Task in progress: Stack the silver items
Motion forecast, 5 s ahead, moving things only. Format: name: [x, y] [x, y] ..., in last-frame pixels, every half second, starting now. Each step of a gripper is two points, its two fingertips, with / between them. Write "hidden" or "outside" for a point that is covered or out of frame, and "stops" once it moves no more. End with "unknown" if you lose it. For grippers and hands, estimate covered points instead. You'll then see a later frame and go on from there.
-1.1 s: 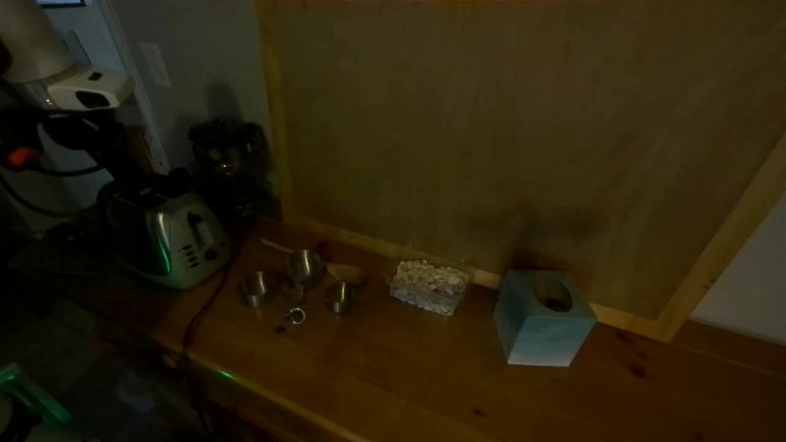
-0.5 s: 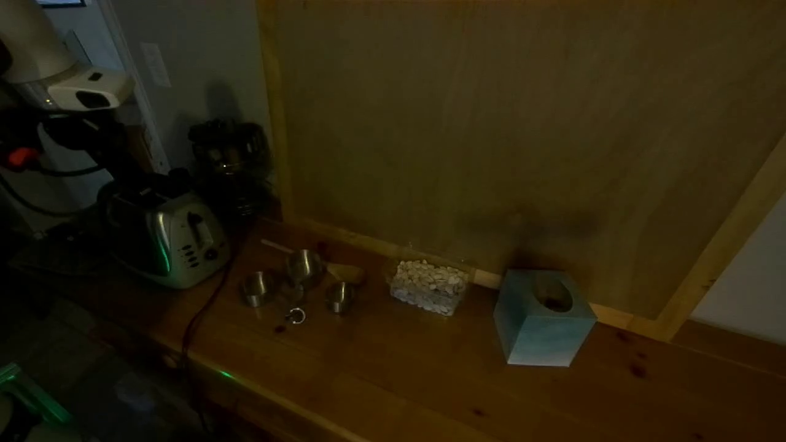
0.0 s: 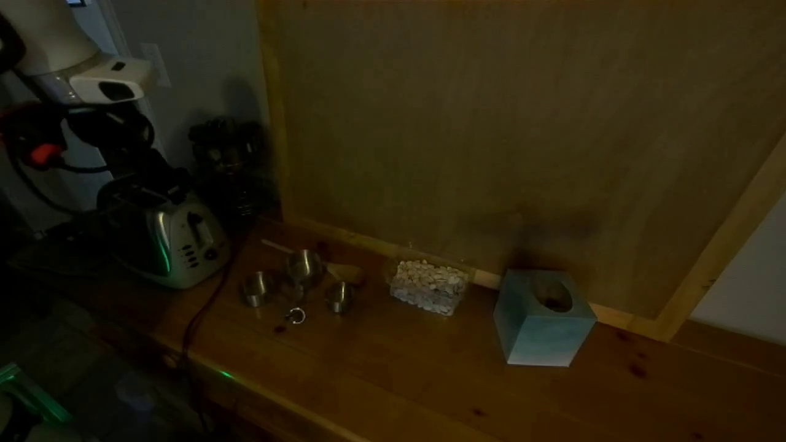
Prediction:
gripper: [180, 200]/[155, 182] [216, 229]/[184, 225] [225, 233]/[191, 229] [248, 253]/[204, 253] [265, 265]/[222, 267] [280, 271]/[244, 273] [277, 280]/[262, 281] [282, 283]/[261, 284] [275, 284]/[274, 284] [281, 282]/[280, 282] [282, 282]/[281, 282]

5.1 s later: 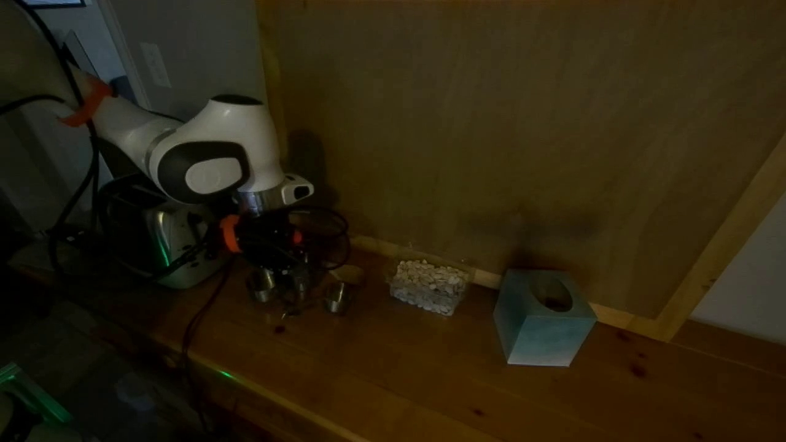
medium silver measuring cup: [264, 285] [264, 274] [274, 271] [285, 268] [295, 265] [302, 264] stops
gripper: [282, 281]/[281, 281] [282, 273]/[280, 273] [289, 263]/[288, 262] [294, 258]/[293, 258] [302, 260]/[301, 259] [310, 263]/[309, 262] [311, 266]/[310, 266] [315, 269]/[307, 262] [324, 273]/[301, 254] [333, 268]/[297, 254] [324, 252]/[283, 246]

